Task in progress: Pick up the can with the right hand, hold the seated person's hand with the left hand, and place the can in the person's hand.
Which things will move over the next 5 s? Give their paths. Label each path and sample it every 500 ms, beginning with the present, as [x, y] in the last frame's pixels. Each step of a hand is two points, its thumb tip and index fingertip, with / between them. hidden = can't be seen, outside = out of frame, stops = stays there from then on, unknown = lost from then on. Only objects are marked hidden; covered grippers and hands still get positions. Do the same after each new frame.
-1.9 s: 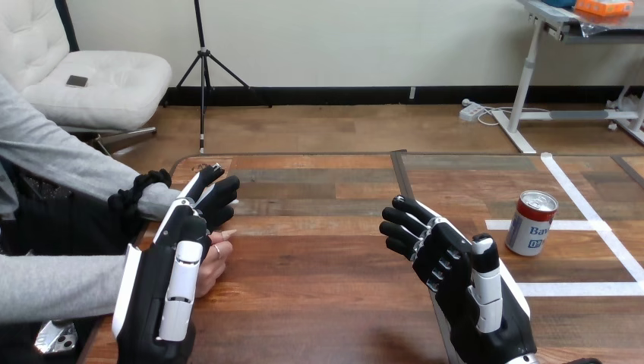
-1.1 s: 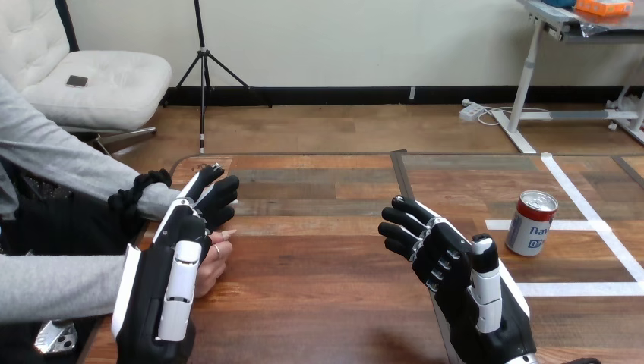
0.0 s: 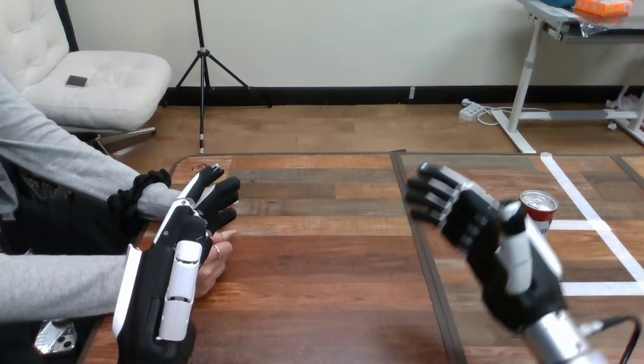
right robot hand: [511, 205]/[420, 168] [528, 171]/[442, 142] [540, 146]/[459, 123] [549, 134]/[478, 118] [567, 117]/[505, 106] [584, 98]/[530, 96] [600, 79]/[554, 87] [607, 68]/[567, 83] [610, 66]/[575, 86] [610, 76]/[579, 99] [612, 86]/[584, 112]

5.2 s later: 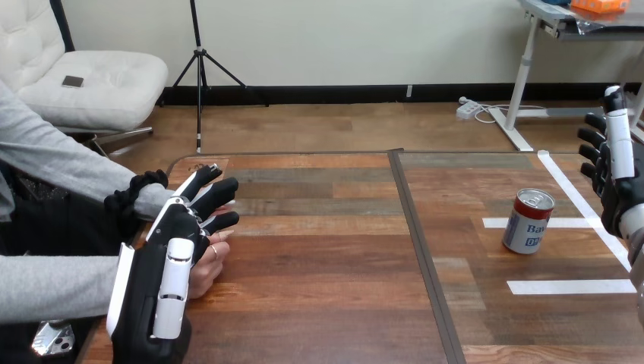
right robot hand: [613, 90]/[586, 118] [613, 92]/[590, 121] [610, 97]/[584, 127] [597, 114]/[573, 145] [579, 136]/[561, 166] [563, 150]/[553, 178] [552, 154]/[551, 183] [545, 155]/[550, 184] [539, 157]/[550, 184] [533, 163]/[550, 183] [522, 177]/[549, 184]

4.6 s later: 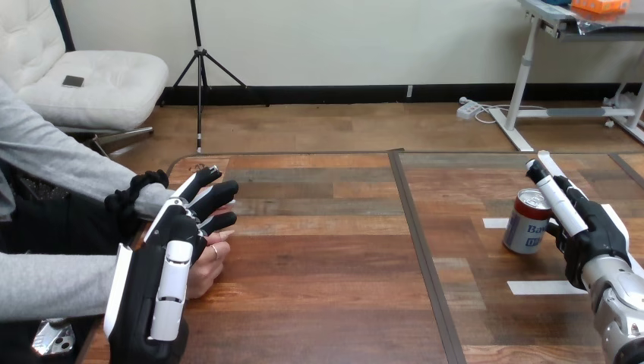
red and white drink can: [529, 222] [528, 222] [527, 221] [526, 221] [524, 221] [523, 221] [520, 221] [516, 224] [511, 226] [507, 228] [506, 229]
right robot hand: [531, 164]/[550, 183] [519, 180]/[549, 184] [507, 196]/[548, 185] [498, 206]/[547, 186] [496, 209]/[545, 187] [498, 210]/[542, 187] [501, 209]/[538, 188] [502, 210]/[535, 191] [503, 210]/[532, 193] stops

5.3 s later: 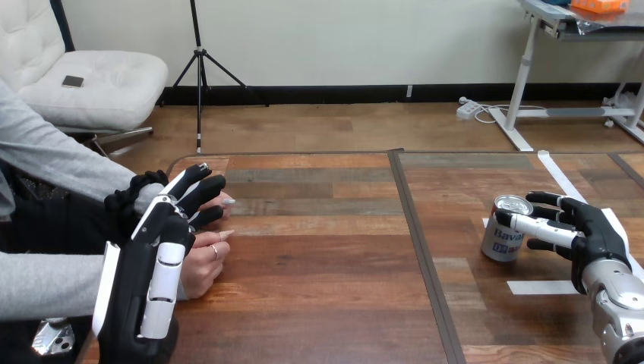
left robot hand: [178, 218]/[207, 167] [178, 219]/[207, 167] [178, 219]/[206, 167] [177, 219]/[207, 167] [177, 219]/[205, 166] [177, 219]/[206, 167] [177, 219]/[207, 167] [185, 216]/[209, 171] [191, 215]/[211, 174] stops
right robot hand: [495, 215]/[527, 196] [490, 218]/[529, 194] [484, 220]/[532, 195] [483, 218]/[536, 194] [482, 220]/[535, 195] [481, 224]/[534, 195] [480, 229]/[528, 197] [479, 231]/[524, 198] stops

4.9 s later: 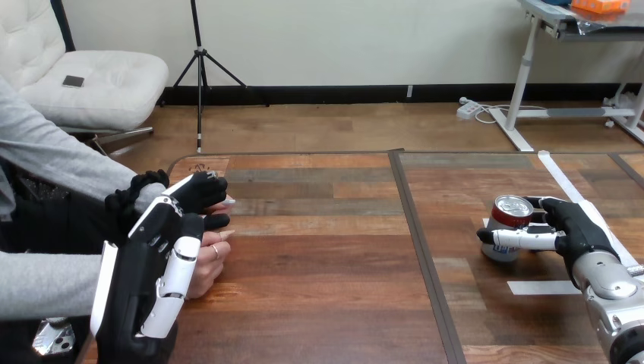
left robot hand: [194, 216]/[213, 176] [188, 213]/[210, 176] [182, 212]/[207, 175] [180, 212]/[207, 174] [178, 211]/[204, 173] [178, 212]/[204, 173] [178, 212]/[204, 173] [182, 213]/[206, 174] [199, 217]/[217, 181] [229, 237]/[226, 197] [245, 256]/[210, 187]
right robot hand: [477, 234]/[521, 200] [479, 234]/[521, 201] [483, 232]/[521, 202] [486, 229]/[519, 202] [484, 223]/[519, 197] [482, 217]/[518, 191] stops

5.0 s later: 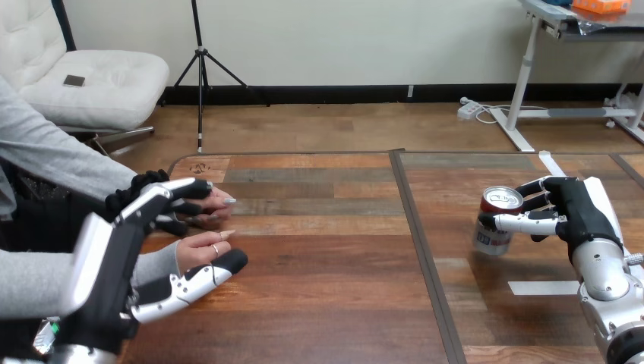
left robot hand: [245, 256]/[210, 187] [234, 247]/[200, 165] [225, 235]/[193, 144] [221, 231]/[194, 136] [225, 246]/[203, 153] [226, 266]/[212, 171] [219, 281]/[210, 193] [211, 293]/[204, 210] [201, 300]/[193, 219] [189, 306]/[180, 225] [182, 308]/[173, 230]

